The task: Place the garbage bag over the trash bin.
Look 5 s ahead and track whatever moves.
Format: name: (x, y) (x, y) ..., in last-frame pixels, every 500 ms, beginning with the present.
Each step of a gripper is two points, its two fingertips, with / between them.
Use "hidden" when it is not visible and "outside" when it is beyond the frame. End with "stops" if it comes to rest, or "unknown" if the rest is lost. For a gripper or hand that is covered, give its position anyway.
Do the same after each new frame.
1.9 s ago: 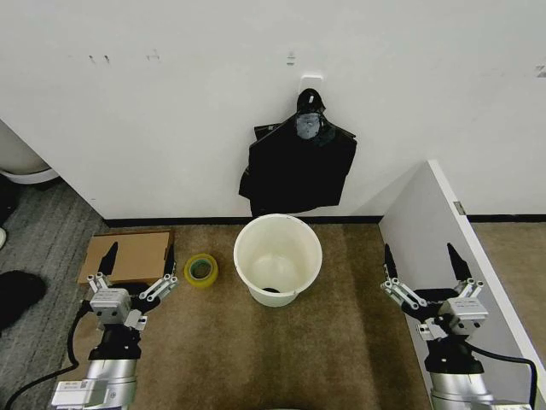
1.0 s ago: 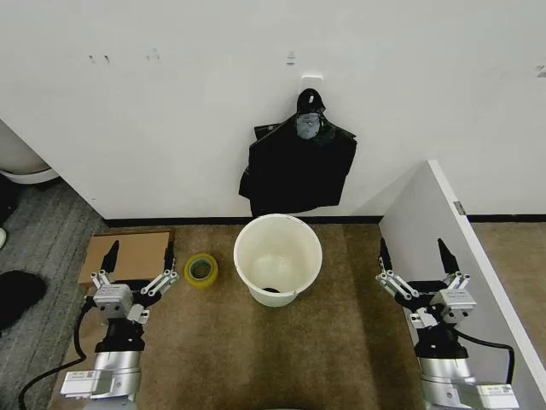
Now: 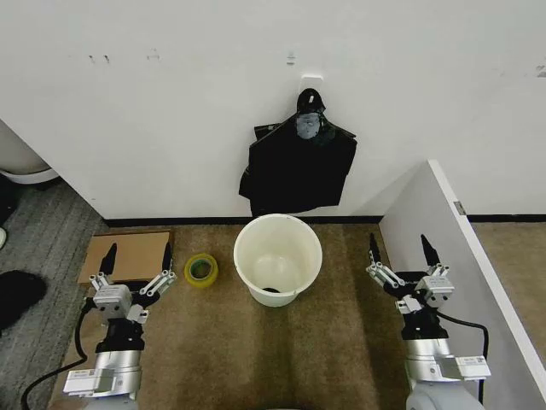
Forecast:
robot's left gripper: (119, 246)/(168, 245) (113, 250)/(163, 248) (115, 250)/(164, 248) (105, 257)/(157, 254) (103, 264)/(155, 259) (98, 267)/(152, 262) (94, 267)/(149, 261) (95, 266)/(150, 260) (93, 266)/(148, 260) (98, 266)/(152, 260) (100, 265)/(153, 259)
robot's right gripper: (419, 239)/(375, 239) (428, 253)/(382, 253) (414, 242)/(376, 237) (369, 200)/(355, 185) (322, 173)/(323, 150) (305, 148)/(306, 123) (310, 139)/(311, 114) (310, 125)/(311, 112) (310, 123)/(310, 123) (303, 156)/(303, 156) (310, 203)/(309, 203)

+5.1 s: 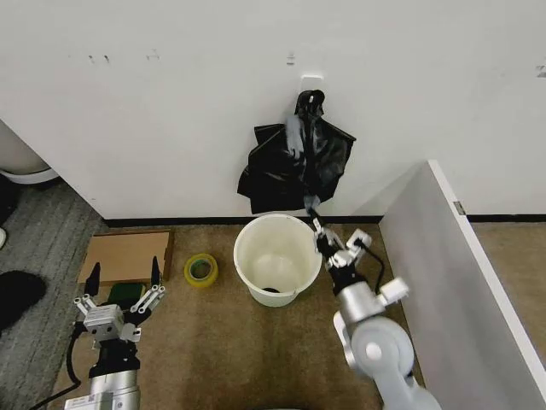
black garbage bag: (305, 162) (309, 179) (311, 190) (312, 185) (315, 188) (304, 190) (311, 183) stops
robot's left gripper: (101, 265)/(154, 259) (105, 261)/(157, 256) (106, 259)/(158, 254) (121, 249)/(168, 246) (127, 244)/(174, 242) (129, 242)/(177, 242) (185, 202)/(228, 213) (269, 170)/(307, 182) (302, 170)/(338, 191) (305, 170)/(327, 184) (313, 172)/(316, 173)
robot's right gripper: (311, 210)/(311, 210) (320, 254)/(320, 254) (320, 292)/(320, 292) (347, 250)/(347, 250) (340, 266)/(340, 266) (315, 296)/(315, 296) (332, 244)/(332, 245) (336, 240)/(336, 240) (338, 243)/(338, 243) (340, 241)/(340, 241) (344, 239)/(343, 239)

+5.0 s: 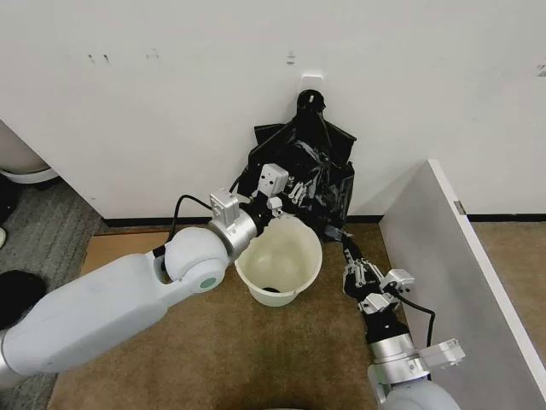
black garbage bag: (314, 181) (311, 180) (296, 177) (297, 176) (296, 178) (295, 180) (293, 181) (293, 181) (293, 181) (287, 193) (281, 205)
robot's left gripper: (313, 172)/(316, 173) (278, 174)/(278, 174) (252, 186)/(252, 186) (257, 185)/(257, 185) (262, 187)/(262, 187) (252, 193)/(253, 193) (252, 196)/(252, 196) (254, 195)/(254, 195) (252, 195)/(252, 195) (250, 207)/(250, 207) (247, 239)/(247, 239)
robot's right gripper: (344, 239)/(343, 239) (338, 245)/(334, 246) (343, 266)/(317, 281) (356, 211)/(319, 243) (331, 179)/(303, 218) (298, 170)/(275, 208) (297, 175)/(283, 206) (304, 183)/(298, 198) (307, 186)/(307, 186) (321, 207)/(321, 207) (314, 205)/(314, 205)

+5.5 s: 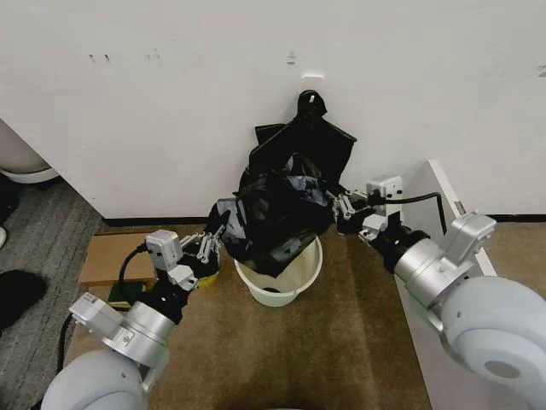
black garbage bag: (275, 217) (267, 229) (264, 243) (267, 251) (271, 255) (273, 264) (271, 271) (270, 278) (269, 282) (268, 285) (267, 287)
robot's left gripper: (228, 214)/(229, 214) (218, 198)/(218, 198) (219, 209)/(219, 209) (211, 228)/(211, 228) (211, 234)/(212, 234) (224, 260)/(224, 260) (217, 279)/(217, 279) (216, 296)/(216, 296) (211, 300)/(211, 300) stops
robot's right gripper: (321, 186)/(321, 186) (296, 199)/(295, 199) (289, 224)/(289, 224) (308, 233)/(307, 233) (317, 239)/(317, 239) (327, 266)/(327, 266) (323, 284)/(323, 284) (320, 295)/(320, 295) (313, 293)/(313, 293) stops

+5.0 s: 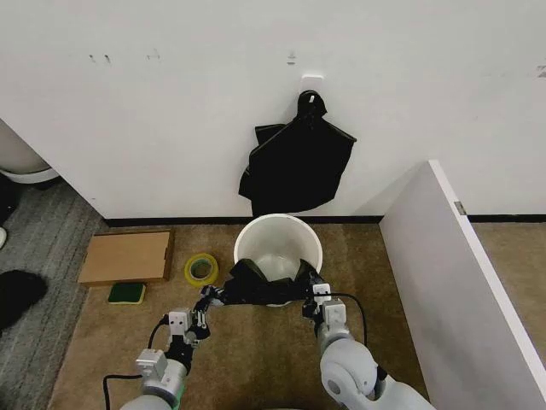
robot's left gripper: (208, 297)/(208, 297) (201, 301)/(210, 301) (192, 312)/(221, 315) (183, 308)/(222, 309) (180, 301)/(220, 298) (185, 304)/(224, 302) (185, 307)/(224, 305) (188, 309)/(227, 306) stops
robot's right gripper: (311, 291)/(311, 291) (316, 297)/(310, 298) (330, 310)/(305, 313) (351, 307)/(314, 311) (361, 260)/(324, 271) (331, 233)/(304, 247) (289, 211)/(269, 232) (290, 211)/(272, 231) (295, 214)/(278, 228) (293, 222)/(287, 227) (288, 228)/(288, 228)

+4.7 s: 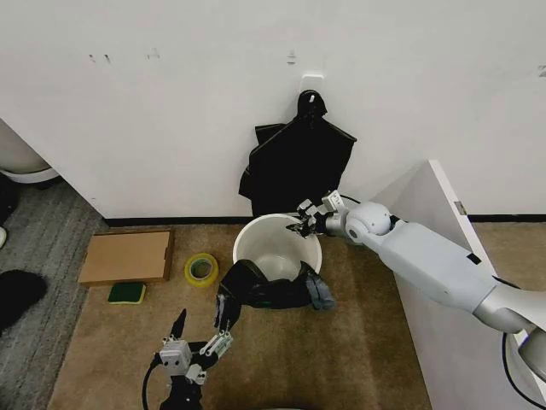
black garbage bag: (269, 290) (260, 288) (267, 285) (271, 279) (263, 266) (263, 271) (257, 277) (244, 280) stops
white trash bin: (276, 259) (272, 258) (287, 259) (299, 259) (301, 256) (301, 264) (294, 274) (279, 276) stops
robot's right gripper: (290, 226)/(288, 228) (289, 228)/(288, 228) (309, 216)/(309, 216) (330, 238)/(330, 239) (333, 248)/(333, 248) (337, 259)/(337, 259) (330, 274)/(329, 274) (313, 274)/(313, 274) (312, 271)/(312, 271) (320, 275)/(307, 272) (351, 268)/(319, 266)

